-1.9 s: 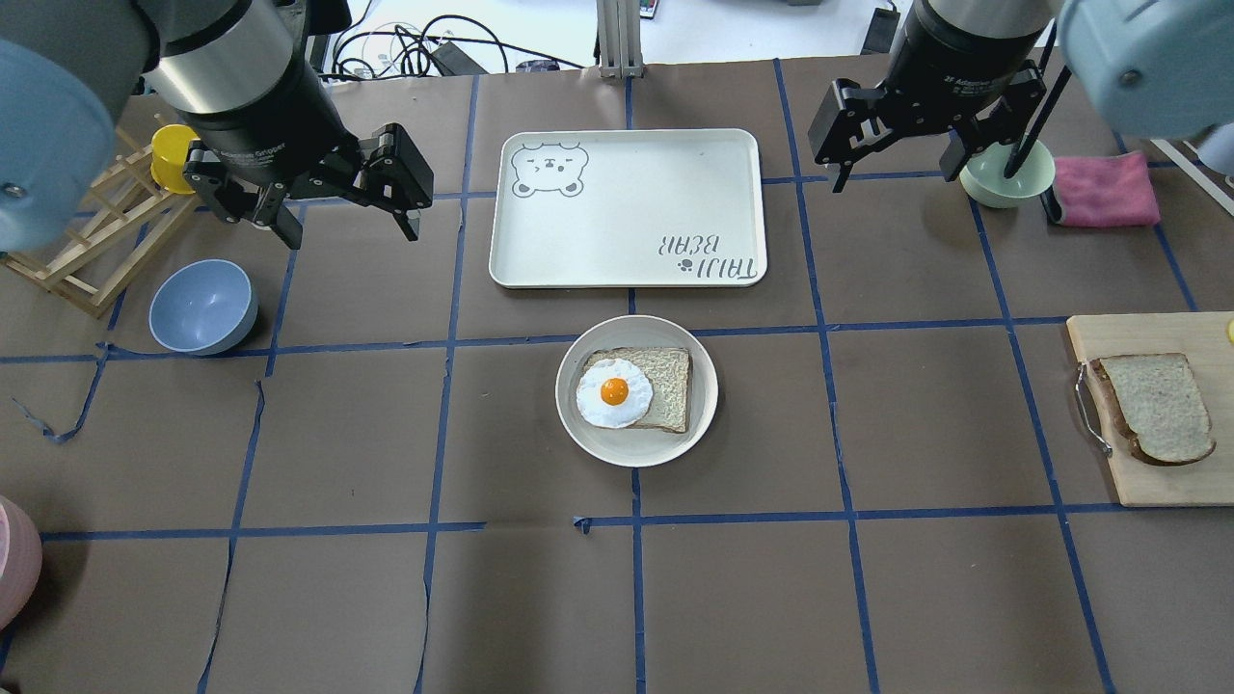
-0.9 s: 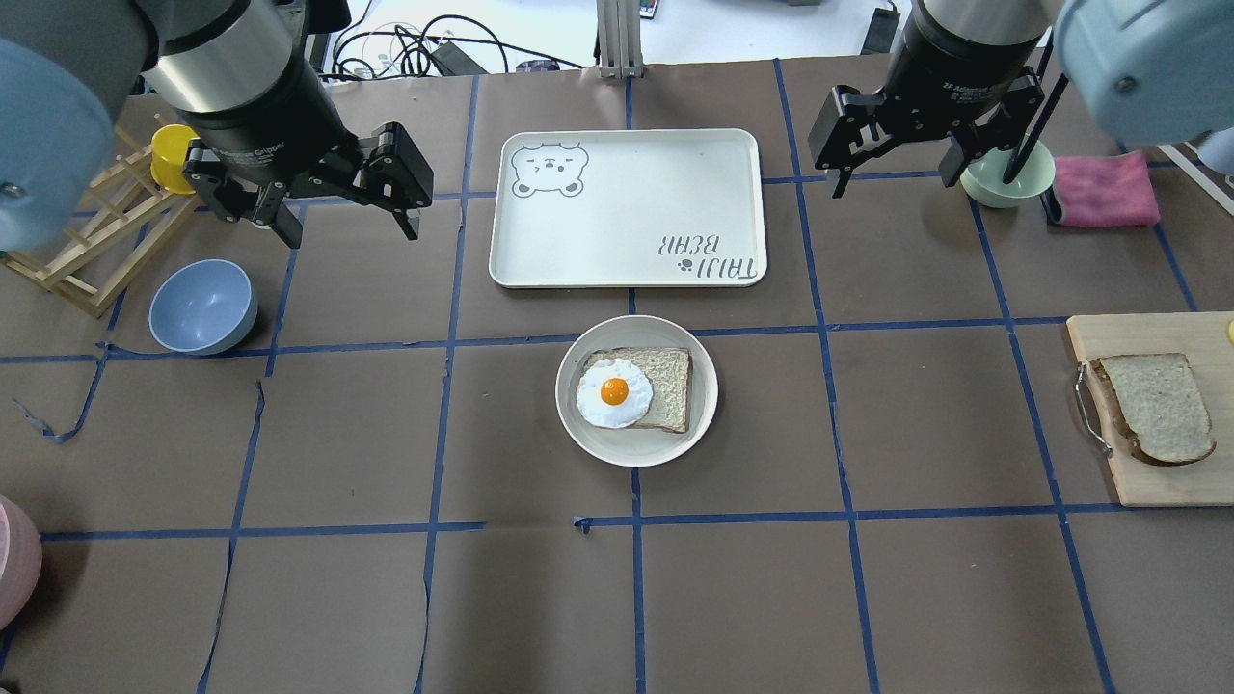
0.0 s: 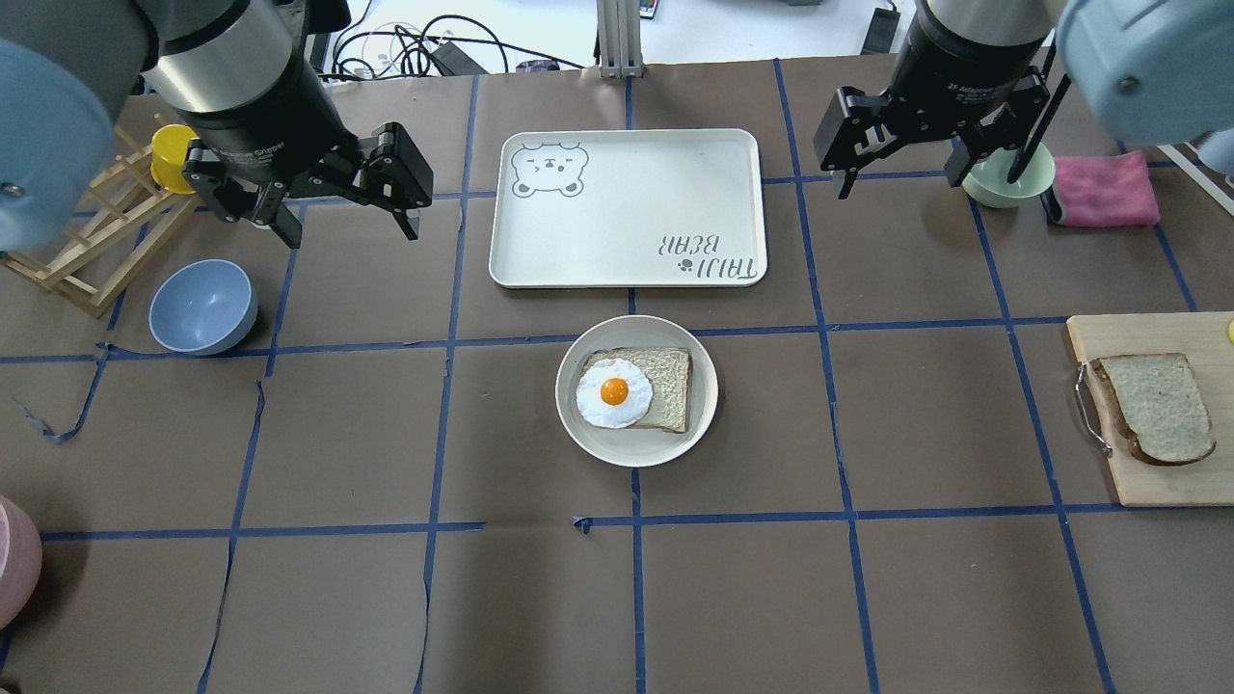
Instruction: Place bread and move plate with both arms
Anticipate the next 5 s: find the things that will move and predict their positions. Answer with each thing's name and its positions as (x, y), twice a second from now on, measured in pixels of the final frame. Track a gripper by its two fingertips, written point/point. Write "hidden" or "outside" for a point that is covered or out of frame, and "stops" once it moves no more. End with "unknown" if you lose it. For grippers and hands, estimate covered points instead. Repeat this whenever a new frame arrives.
robot's right gripper: (845, 189)/(947, 179) (897, 193)/(999, 187) (933, 207)/(1036, 196) (1000, 240)/(1100, 228) (1049, 291)/(1140, 281) (1065, 363)/(1144, 352) (1078, 392)/(1141, 379) (1104, 405)/(1146, 397) (1116, 413)/(1147, 408) (1129, 411)/(1134, 410) (1139, 404)/(1144, 403)

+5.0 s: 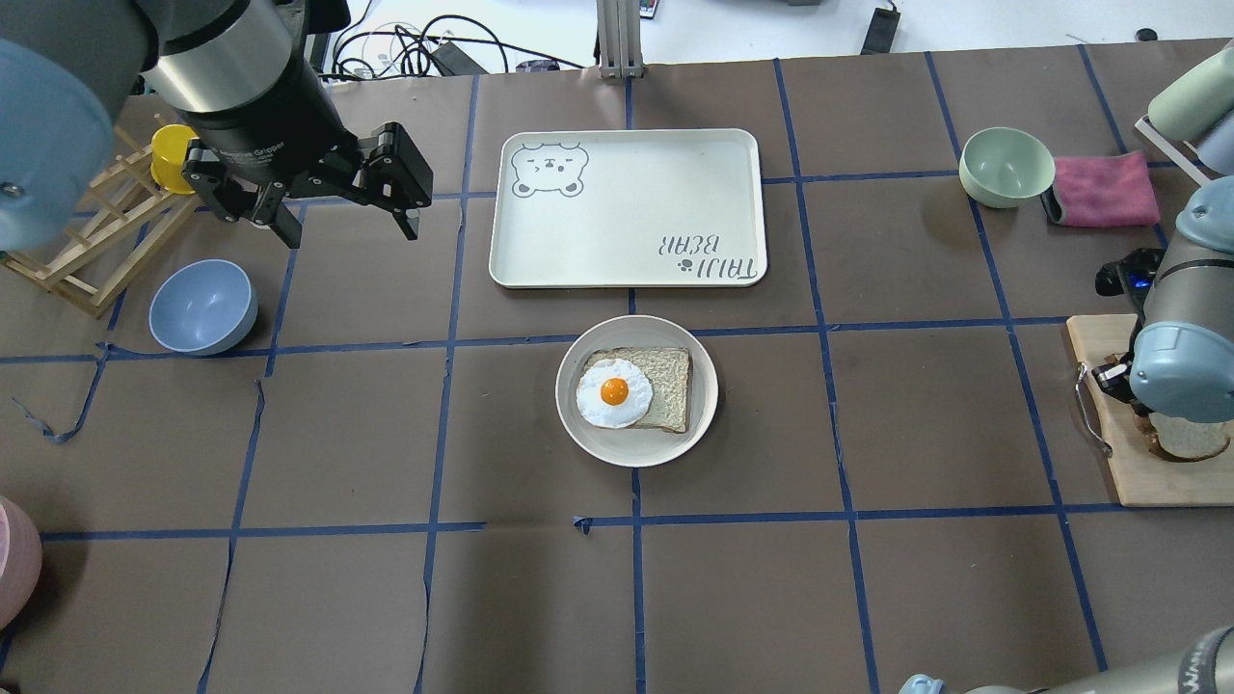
bread slice with dark crust: (1180, 407) (1179, 379) (1178, 352) (1063, 312) (825, 356) (678, 385) (654, 387) stops
robot's left gripper: (303, 239)/(410, 231) (303, 238)/(410, 230) (303, 237)/(410, 229) (302, 237)/(410, 228) (302, 236)/(409, 228) (302, 236)/(409, 228) (301, 236)/(409, 227) (302, 236)/(409, 227) (302, 236)/(409, 227) (305, 240)/(411, 231) (363, 283)/(456, 265)
robot's right gripper: (1140, 403)/(1145, 402) (1156, 389)/(1161, 388) (1152, 348)/(1157, 347) (1033, 295)/(1037, 294) (787, 335)/(791, 335) (640, 374)/(644, 374) (618, 373)/(622, 373) (618, 376)/(621, 376) (598, 348)/(639, 351) (662, 277)/(742, 277) (790, 182)/(882, 168)

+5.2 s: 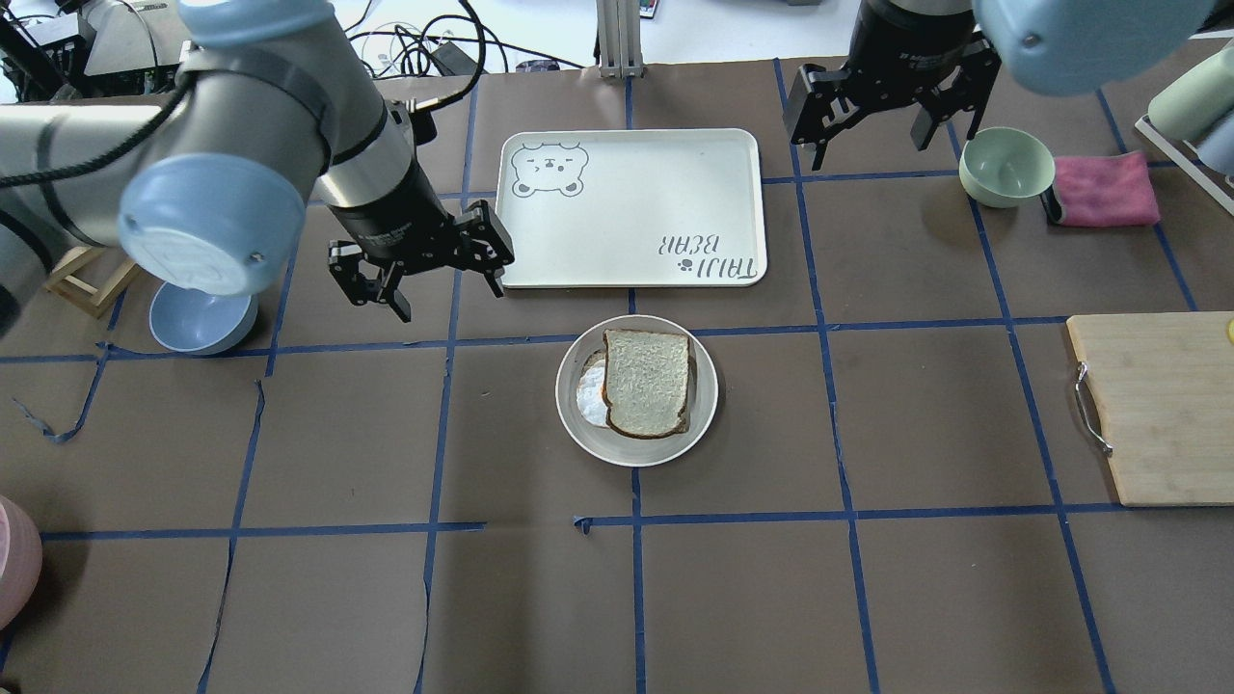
bread slice with dark crust: (646, 384) (646, 384) (646, 384) (636, 379) (618, 376) (623, 369) (620, 340) (618, 310) (619, 264) (622, 213) (622, 201)
round white plate: (636, 391) (636, 391) (636, 391) (633, 386) (634, 378) (638, 373) (634, 342) (631, 311) (630, 262) (630, 208) (630, 196)
pale square bread slice: (638, 389) (638, 389) (638, 389) (635, 382) (638, 372) (642, 369) (639, 338) (637, 307) (636, 259) (635, 206) (633, 194)
robot's left gripper: (407, 312)/(491, 289) (476, 388)/(540, 365) (512, 402)/(566, 383) (536, 403)/(572, 392) (554, 394)/(557, 393) (555, 386)/(558, 385) (555, 380)/(557, 380) (548, 339)/(551, 338) (554, 252)/(557, 251) (558, 215)/(560, 214) (550, 211)/(560, 206)
robot's right gripper: (816, 161)/(913, 143) (849, 152)/(949, 132) stops

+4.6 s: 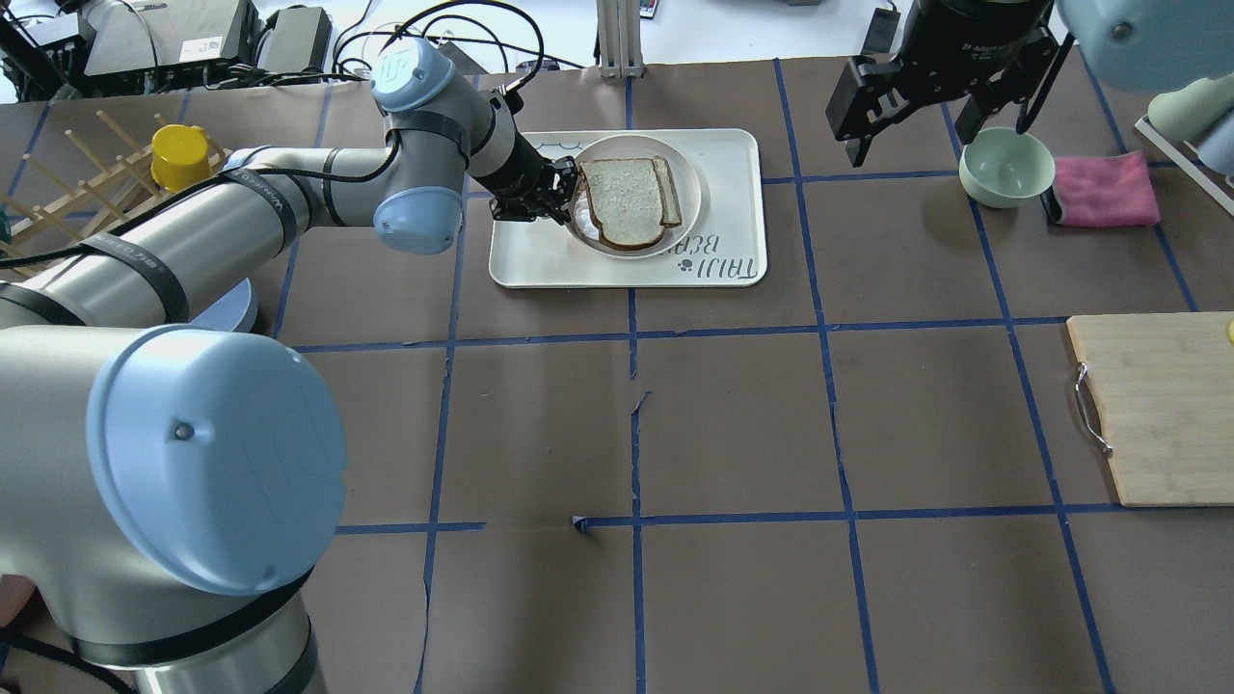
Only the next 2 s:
robot's left gripper: (558, 214)/(560, 213) (543, 211)/(560, 203) (461, 214)/(534, 190) (349, 262)/(450, 249) (307, 257)/(414, 250)

